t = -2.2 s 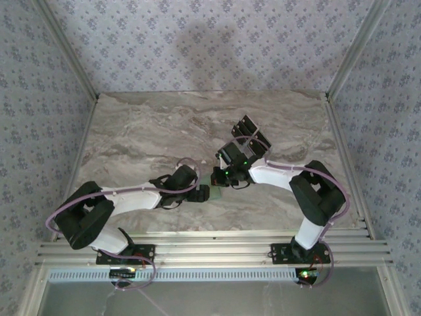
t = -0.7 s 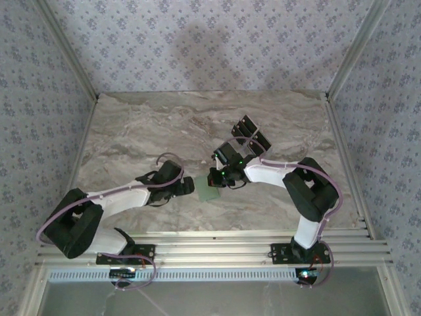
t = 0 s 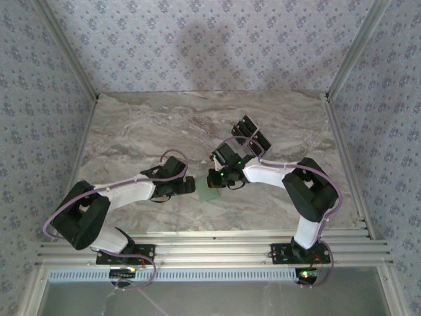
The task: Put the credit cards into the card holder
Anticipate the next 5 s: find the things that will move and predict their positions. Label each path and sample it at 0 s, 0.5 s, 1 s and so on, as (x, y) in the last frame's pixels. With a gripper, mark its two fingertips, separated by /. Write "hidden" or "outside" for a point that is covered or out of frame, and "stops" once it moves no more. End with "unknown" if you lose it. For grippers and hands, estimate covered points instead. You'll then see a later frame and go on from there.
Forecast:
robot's left gripper: (168, 189)/(190, 185) (169, 187)/(191, 184) (175, 175)/(197, 173) (175, 176)/(197, 176) stops

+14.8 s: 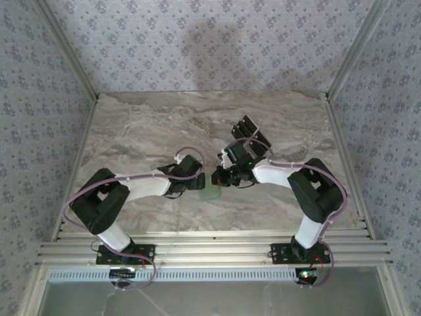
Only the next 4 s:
robot's left gripper: (178, 182)/(199, 181) (178, 182)/(199, 182) (178, 182)/(199, 182) (178, 182)/(199, 182) (178, 182)/(199, 182) (178, 181)/(200, 181) (163, 171)/(187, 168) (111, 148)/(137, 142) (116, 162)/(139, 159)
robot's right gripper: (212, 182)/(212, 182) (211, 179)/(211, 179) (209, 182)/(209, 182) (209, 183)/(209, 183) (209, 185)/(210, 185) (206, 182)/(210, 183) (199, 155)/(214, 157) (290, 139)/(312, 152) (299, 157)/(321, 166)

